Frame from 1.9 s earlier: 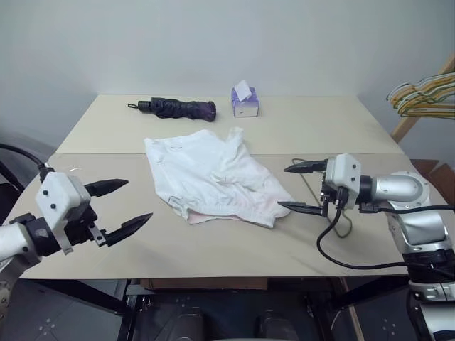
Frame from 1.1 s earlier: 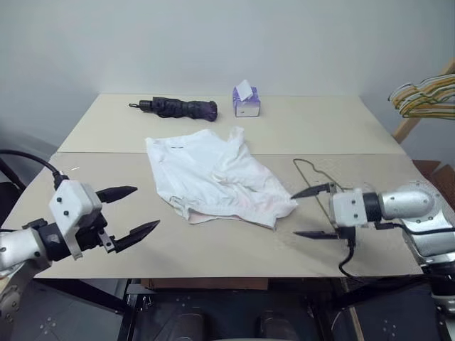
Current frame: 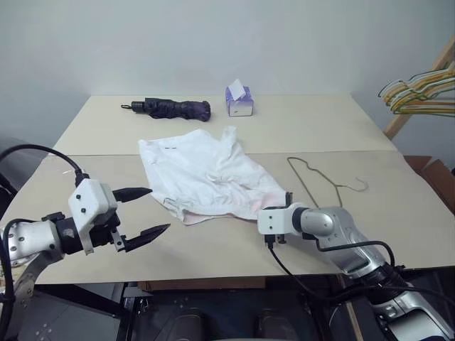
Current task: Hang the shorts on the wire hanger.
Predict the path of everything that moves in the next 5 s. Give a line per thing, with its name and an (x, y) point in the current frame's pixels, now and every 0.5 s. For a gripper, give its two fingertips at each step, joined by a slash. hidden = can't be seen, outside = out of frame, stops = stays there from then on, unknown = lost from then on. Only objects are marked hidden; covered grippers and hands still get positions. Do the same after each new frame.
white shorts: (208, 179) (221, 181) (224, 181) (225, 181) (225, 181) (223, 182) (230, 188) (238, 190) (227, 209) (224, 215) (218, 117)
green wire hanger: (323, 188) (321, 188) (316, 186) (315, 185) (315, 184) (313, 185) (311, 184) (311, 186) (306, 185) (301, 185) (301, 183)
left gripper: (153, 190)/(171, 224) (156, 188)/(173, 222) (158, 187)/(174, 221) (159, 187)/(175, 221) (159, 187)/(175, 220) (159, 187)/(173, 220) (159, 210)/(161, 243) (175, 202)/(175, 208) (160, 241)/(160, 246) (158, 254)/(158, 259) (165, 88)/(167, 92)
right gripper: (262, 210)/(264, 221) (298, 189)/(300, 193) (286, 190)/(287, 213) (264, 195)/(264, 225) (242, 206)/(242, 226) (231, 216)/(232, 221) (269, 214)/(269, 218) (276, 211)/(277, 215) (278, 230)/(280, 235) (280, 226)/(282, 230) (270, 73)/(270, 78)

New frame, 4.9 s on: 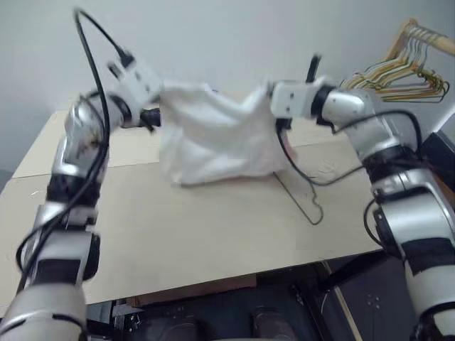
white shorts: (220, 136) (206, 39) (206, 141) (201, 200) (198, 218) (200, 224) (196, 227) (191, 229) (189, 231) (186, 232) (177, 237)
green wire hanger: (301, 183) (301, 183) (293, 185) (290, 185) (291, 184) (295, 185) (292, 184) (290, 179) (299, 153) (308, 128) (255, 144)
left gripper: (176, 110)/(176, 114) (124, 1)/(127, 4) (141, 163)/(142, 167) (147, 262)/(147, 266) (147, 293)/(146, 297) (158, 269)/(157, 290) (180, 202)/(186, 231) (197, 159)/(209, 191) (199, 151)/(213, 180) (200, 143)/(218, 169) (204, 156)/(217, 180)
right gripper: (266, 90)/(267, 95) (284, 6)/(282, 11) (265, 143)/(265, 146) (259, 211)/(260, 214) (266, 223)/(267, 226) (280, 217)/(282, 234) (304, 199)/(296, 220) (318, 183)/(302, 202) (321, 176)/(312, 188) (324, 169)/(321, 173) (294, 141)/(293, 145)

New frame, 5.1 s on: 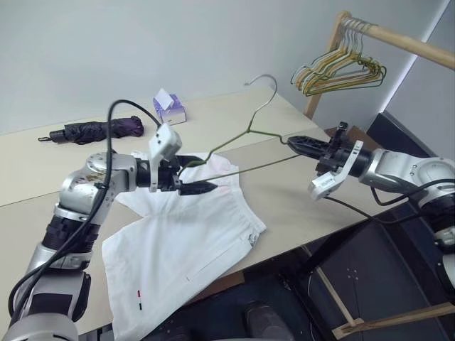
white shorts: (176, 238) (176, 238) (173, 239) (178, 237) (185, 233) (188, 230) (190, 229) (192, 228) stops
green wire hanger: (247, 148) (246, 149) (233, 154) (239, 172) (242, 177) (254, 181) (283, 190) (311, 199) (314, 200) (306, 200) (295, 196)
left gripper: (206, 161)/(218, 186) (215, 178)/(217, 185) (207, 185)/(207, 188) (203, 191)/(203, 195) (204, 192)/(204, 197) (201, 192)/(202, 201) (193, 191)/(197, 212) (186, 191)/(192, 223) (184, 188)/(191, 223) (182, 187)/(189, 220) (180, 185)/(188, 219)
right gripper: (287, 140)/(287, 143) (288, 141)/(288, 145) (285, 145)/(283, 160) (280, 161)/(279, 190) (274, 179)/(273, 194) (279, 197)/(278, 201) (296, 216)/(296, 220) (314, 236)/(314, 239) (315, 236)/(315, 239) (311, 237)/(311, 239) (305, 232)/(305, 234)

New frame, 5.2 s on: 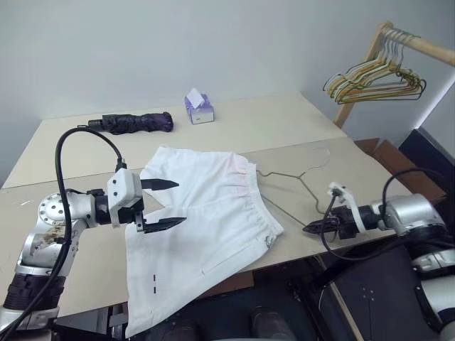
white shorts: (194, 227) (195, 227) (203, 217) (193, 227) (188, 235) (186, 236) stops
green wire hanger: (290, 193) (272, 186) (277, 166) (235, 163) (223, 177) (223, 179) (222, 175) (222, 168) (225, 162) stops
left gripper: (179, 185)/(187, 218) (178, 183)/(186, 217) (174, 179)/(182, 213) (153, 139)/(162, 175) (183, 159)/(183, 193) (188, 175)/(191, 197) (186, 188)/(187, 191) (184, 191)/(185, 195) (189, 188)/(189, 192) stops
right gripper: (302, 228)/(303, 230) (284, 217)/(285, 220) (288, 200)/(289, 202) (268, 188)/(267, 190) (262, 195)/(262, 199) (263, 197)/(263, 201) (277, 187)/(272, 194) (334, 157)/(311, 178) (292, 201)/(273, 213) (271, 214)/(255, 226) (272, 216)/(256, 229)

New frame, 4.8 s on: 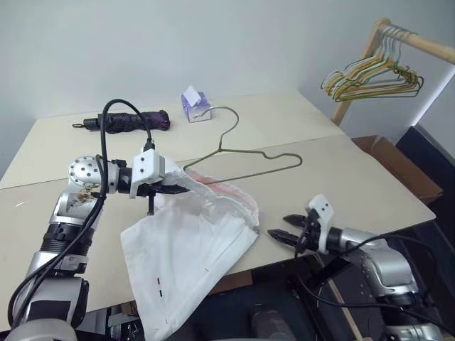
white shorts: (183, 238) (183, 238) (191, 238) (207, 239) (211, 236) (215, 231) (224, 226) (229, 223) (229, 223) (232, 226) (240, 233)
green wire hanger: (226, 161) (225, 159) (226, 161) (219, 182) (212, 189) (215, 189) (221, 182) (227, 177) (231, 175) (236, 173) (259, 184)
left gripper: (189, 188)/(190, 190) (189, 187)/(190, 190) (189, 188)/(190, 191) (182, 198)/(182, 202) (175, 201)/(176, 205) (178, 201)/(178, 204) (185, 194)/(186, 197) (191, 189)/(192, 192) (193, 184)/(194, 190) (195, 167)/(199, 185) (183, 127)/(198, 157)
right gripper: (283, 218)/(267, 231) (256, 213)/(239, 227) (257, 214)/(255, 216) (276, 198)/(275, 200) (280, 195)/(277, 197) (279, 182)/(274, 188) (289, 162)/(274, 185) (282, 162)/(273, 188) (265, 170)/(261, 191) (266, 186)/(264, 194) (284, 214)/(282, 218)

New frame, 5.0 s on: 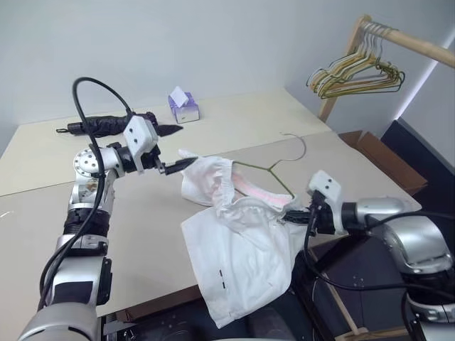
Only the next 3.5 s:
white shorts: (240, 233) (291, 200) (351, 179) (365, 178) (381, 193) (385, 196) (387, 196) (393, 202)
green wire hanger: (259, 184) (348, 162) (424, 143) (440, 139) hidden hidden hidden hidden
left gripper: (183, 127)/(198, 157) (205, 85)/(228, 109) (208, 87)/(232, 111) (211, 92)/(234, 117) (211, 92)/(234, 118) (203, 114)/(224, 140) (192, 142)/(211, 168) (181, 168)/(200, 193)
right gripper: (284, 214)/(282, 218) (338, 184)/(337, 188) (401, 148)/(398, 153) (415, 145)/(413, 150) (413, 147)/(411, 151) (391, 133)/(378, 143) (363, 116)/(339, 134) (311, 119)/(285, 143)

